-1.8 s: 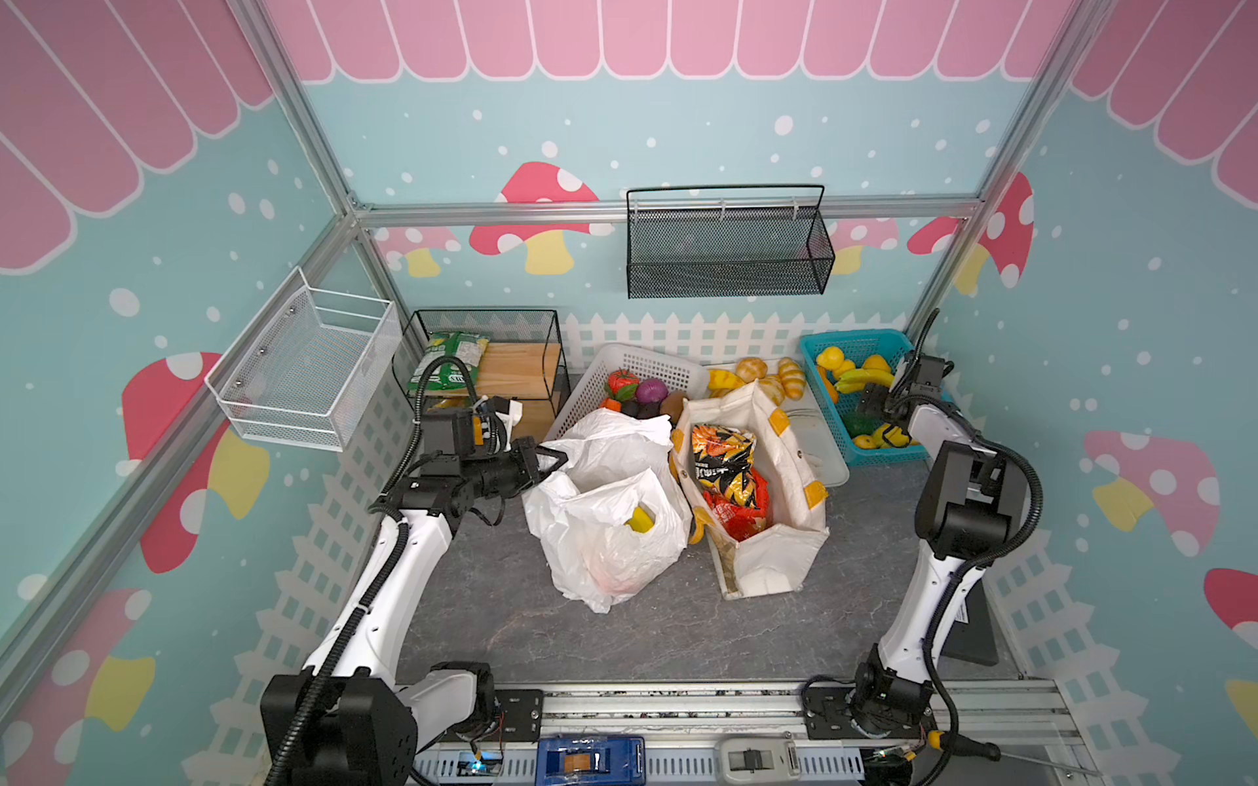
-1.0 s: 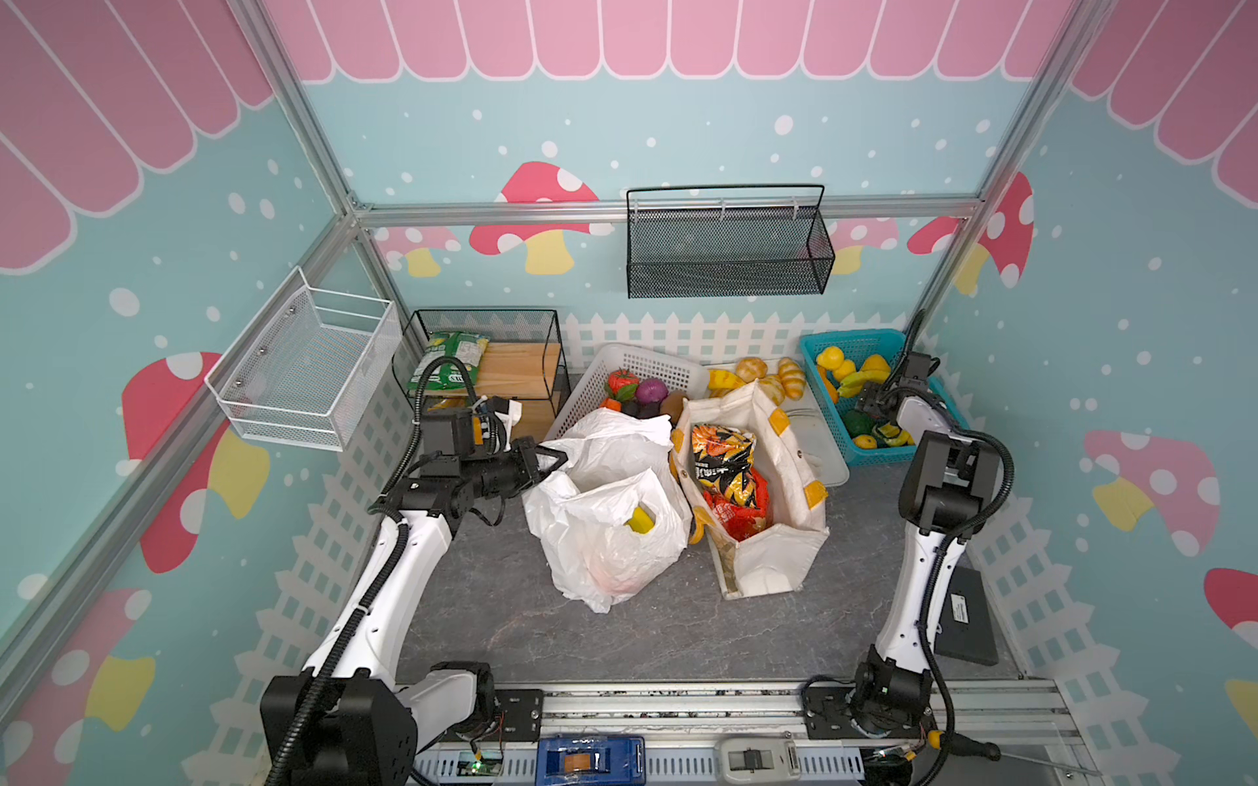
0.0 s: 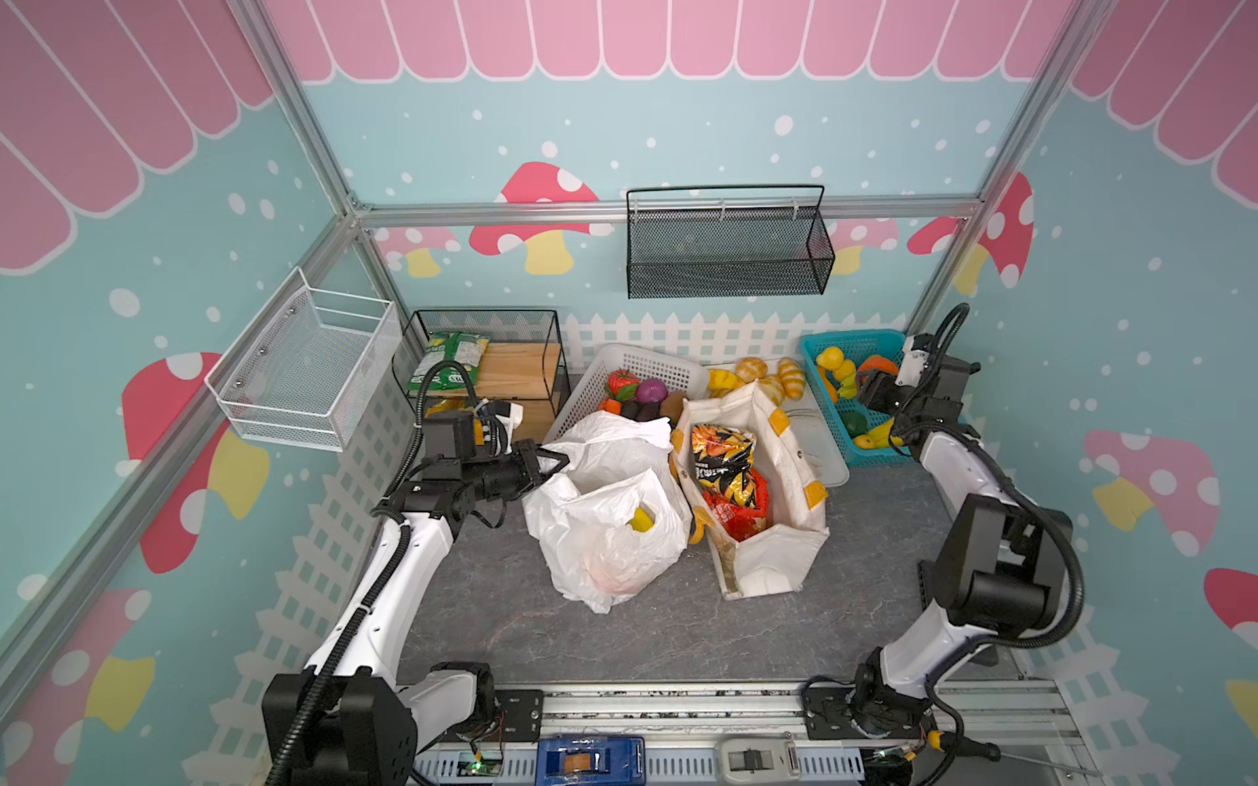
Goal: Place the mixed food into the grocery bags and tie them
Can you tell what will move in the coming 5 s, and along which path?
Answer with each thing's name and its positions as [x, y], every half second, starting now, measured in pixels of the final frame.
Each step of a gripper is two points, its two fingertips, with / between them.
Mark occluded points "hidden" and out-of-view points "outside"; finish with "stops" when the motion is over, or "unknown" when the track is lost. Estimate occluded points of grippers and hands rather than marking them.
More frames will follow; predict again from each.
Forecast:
orange fruit: [877, 373] [763, 431] [676, 470] [615, 489] hidden hidden hidden hidden hidden hidden hidden
robot's right gripper: [859, 374]/[887, 383] [739, 408]/[764, 395] [664, 502]/[680, 475] [610, 512]/[622, 483] [594, 531]/[609, 491] [624, 506]/[643, 464] [664, 480]/[691, 446] [771, 401]/[815, 385] [855, 399]/[891, 411] [851, 404]/[881, 413] [843, 414]/[874, 420]

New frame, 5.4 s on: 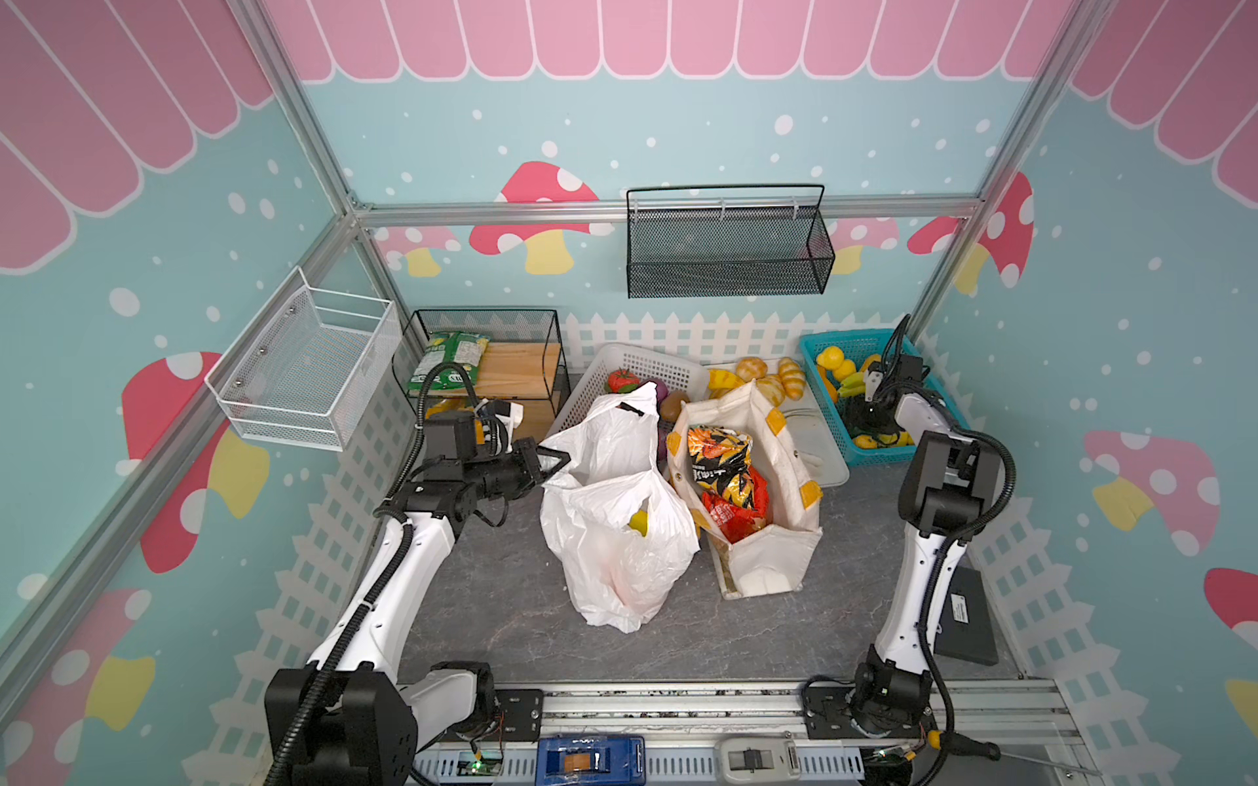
dark green avocado: [857, 421] [853, 409] [751, 439] hidden hidden hidden hidden hidden hidden hidden hidden
robot's left gripper: [567, 458]/[568, 458] [567, 458]/[568, 458] [567, 459]/[568, 459] [568, 459]/[568, 459] [568, 460]/[568, 460] [568, 460]/[568, 459] [569, 460]/[569, 460] [569, 460]/[569, 460] [556, 462]/[567, 453] [564, 450]/[592, 457] [648, 469]/[683, 498]
robot's right gripper: [842, 417]/[866, 422] [853, 383]/[879, 387] [751, 372]/[777, 361] [626, 485]/[639, 459] [597, 517]/[608, 488] [602, 522]/[614, 483] [643, 497]/[665, 451] [621, 463]/[645, 418] [626, 441]/[627, 440] [648, 429]/[649, 428] [646, 429]/[647, 428]

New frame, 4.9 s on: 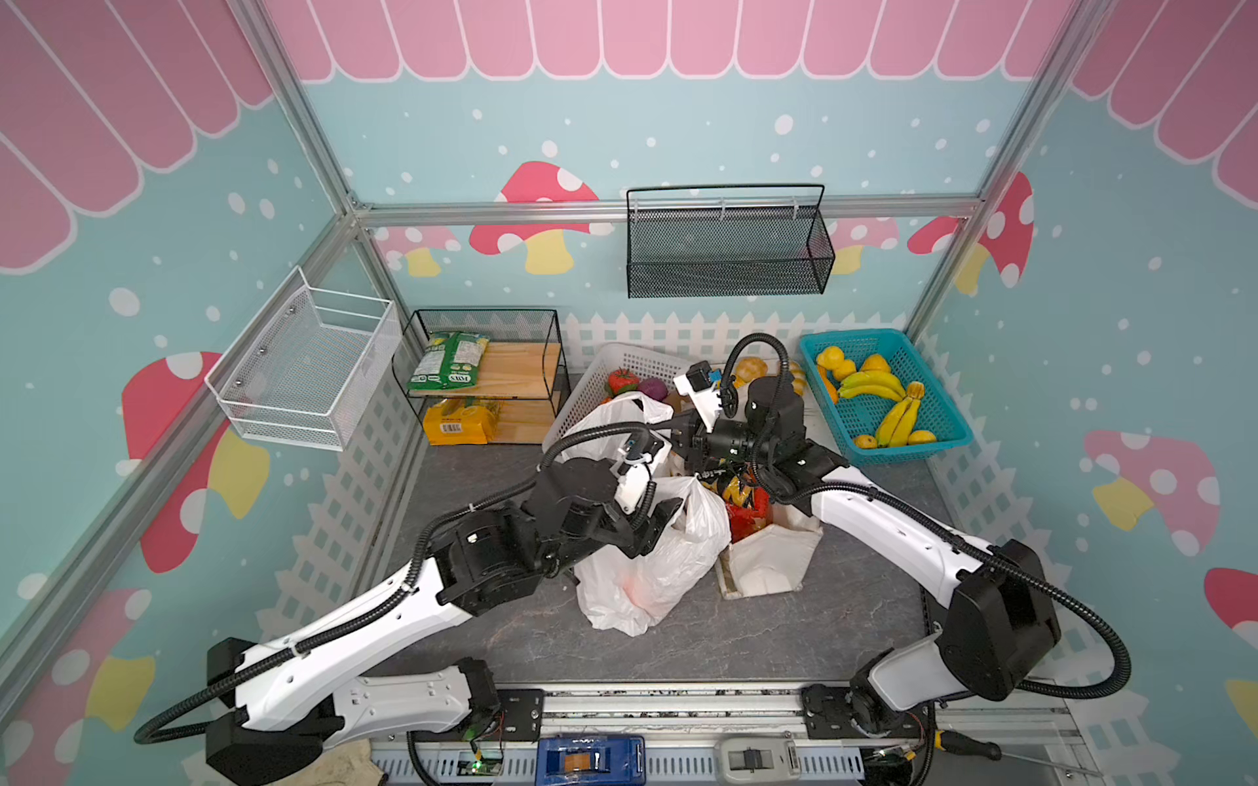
white plastic grocery bag: [633, 517] [627, 517] [605, 515] [596, 511] [603, 501] stops
robot's left gripper: [643, 471]/[678, 500] [671, 464]/[694, 483] [587, 442]/[588, 442] [498, 406]/[498, 406] [501, 388]/[504, 387] [480, 412]/[513, 409] [501, 401]/[543, 411] [546, 406]/[550, 407] stops
robot's right gripper: [646, 428]/[647, 428] [647, 429]/[648, 428] [667, 418]/[668, 418] [686, 437]/[687, 435] [695, 433]/[695, 432] [687, 425]/[687, 424] [685, 419]/[685, 418] [678, 416]/[679, 414] [660, 392]/[695, 362] [589, 436]/[621, 384] [543, 496]/[561, 439]

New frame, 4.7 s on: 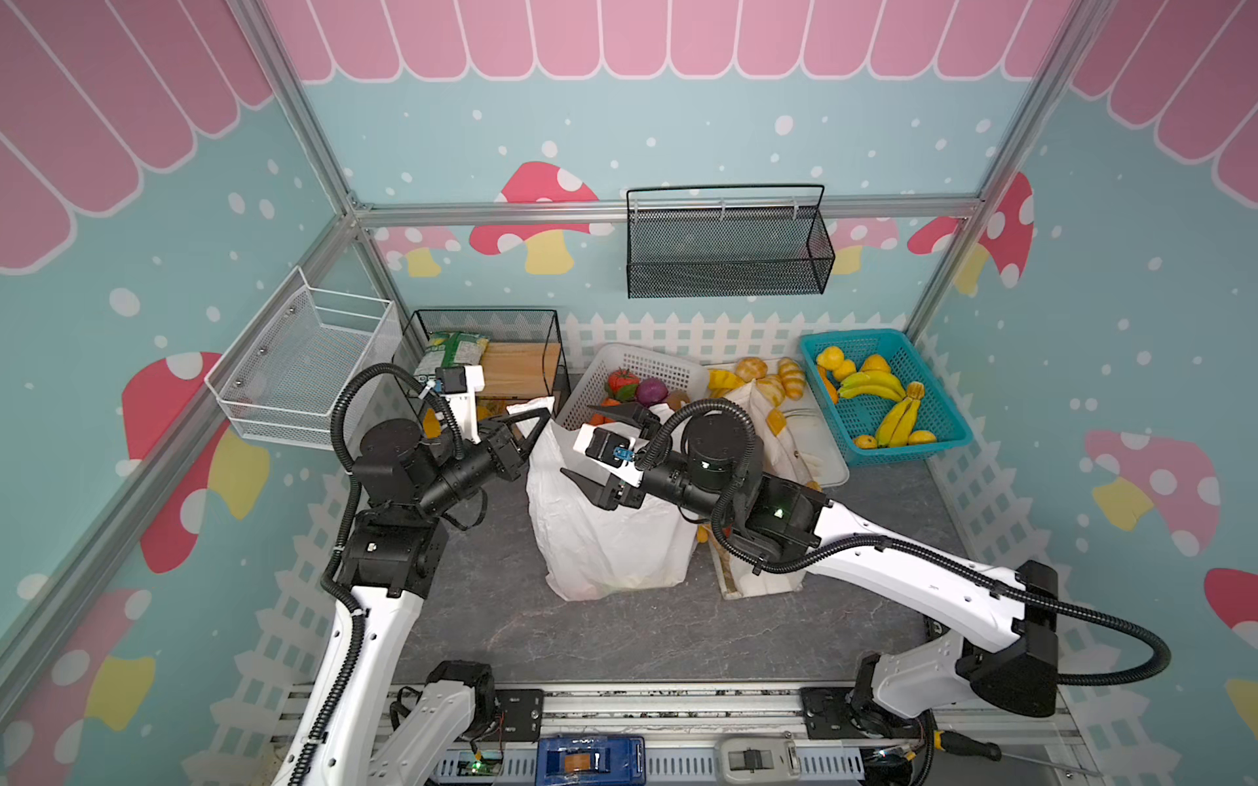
robot's left gripper: [547, 412]/[547, 413] [547, 412]/[547, 412] [548, 411]/[549, 411] [549, 412]/[549, 412] [549, 410]/[549, 410] [554, 417]/[554, 417] [572, 429]/[573, 429] [570, 424]/[570, 424] [567, 422]/[567, 422] [562, 415]/[562, 415] [557, 417]/[557, 417]
robot's right gripper: [564, 468]/[589, 409] [544, 482]/[565, 429] [539, 484]/[548, 453] [542, 507]/[551, 474] [522, 464]/[543, 432] [556, 473]/[558, 471] [574, 496]/[576, 492] [543, 494]/[567, 463] [554, 482]/[573, 469] [554, 490]/[588, 447] [592, 481]/[617, 420]

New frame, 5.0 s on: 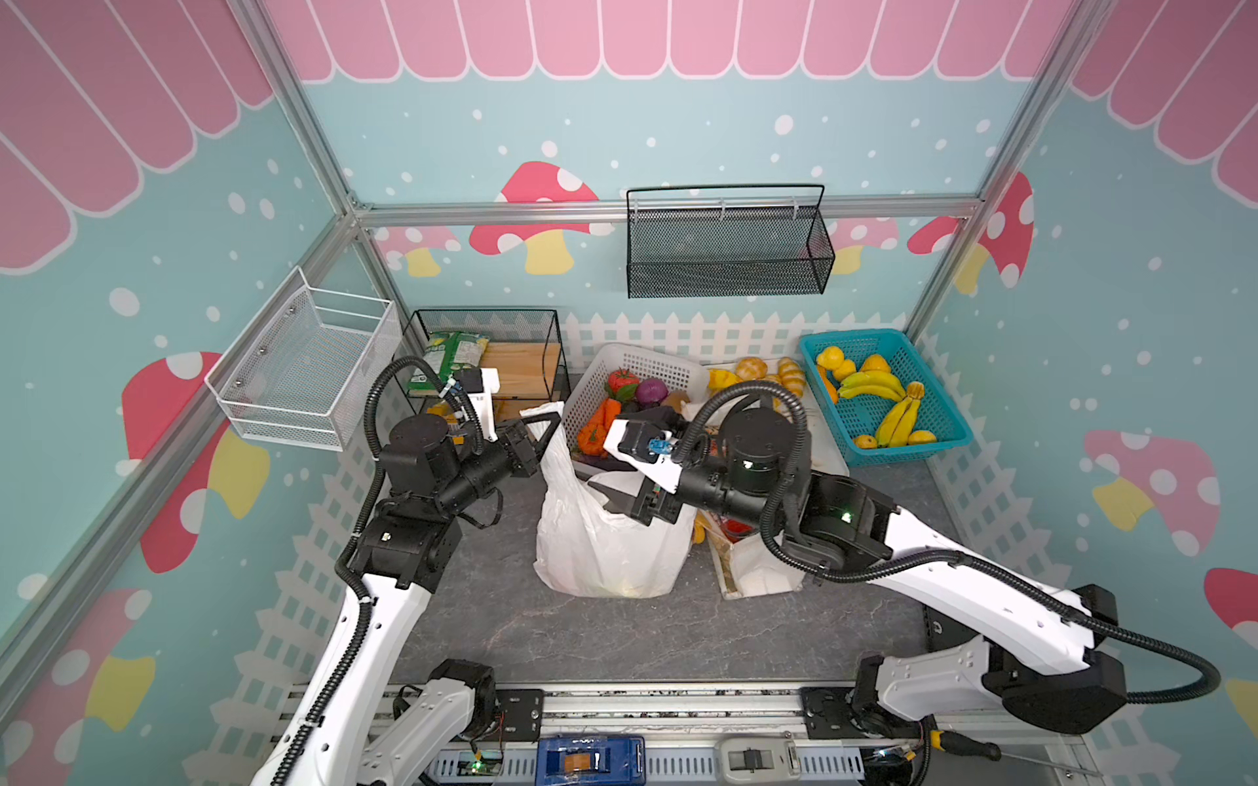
robot's left gripper: [557, 417]/[557, 417] [556, 419]/[556, 419] [555, 421]/[555, 421] [555, 422]/[556, 422] [516, 415]/[548, 417] [550, 425]/[575, 449] [625, 428]/[657, 459] [673, 430]/[701, 466] [669, 434]/[674, 439] [668, 441]/[669, 441] [667, 446]/[667, 446]
robot's right gripper: [592, 481]/[617, 420] [684, 507]/[703, 456] [684, 511]/[699, 460] [687, 510]/[704, 461] [674, 475]/[675, 474] [669, 472]/[669, 471] [668, 472]/[669, 471] [666, 473]/[666, 472] [669, 478]/[673, 467] [641, 500]/[668, 455] [621, 456]/[663, 430]

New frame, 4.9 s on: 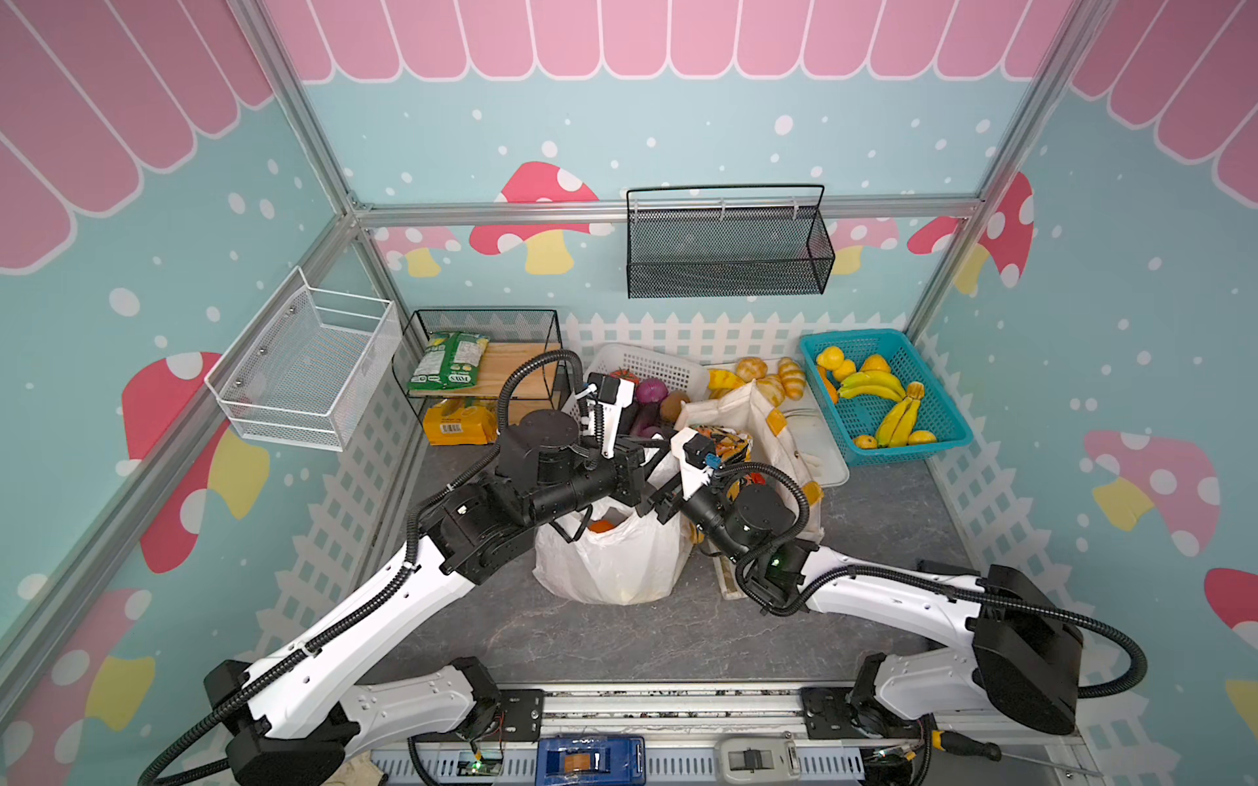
robot's left gripper: [666, 445]/[667, 446] [651, 444]/[652, 444] [643, 434]/[643, 434] [636, 434]/[637, 434] [638, 437]/[638, 437] [639, 435]/[639, 435] [639, 433]/[639, 433] [630, 433]/[631, 433] stops
robot's right gripper: [619, 463]/[661, 431] [635, 467]/[664, 456] [616, 474]/[658, 450] [630, 487]/[646, 442] [627, 502]/[627, 495] [614, 491]/[632, 454] [605, 445]/[641, 429] [618, 469]/[651, 461] [608, 480]/[646, 440] [633, 474]/[642, 435] [620, 475]/[620, 465]

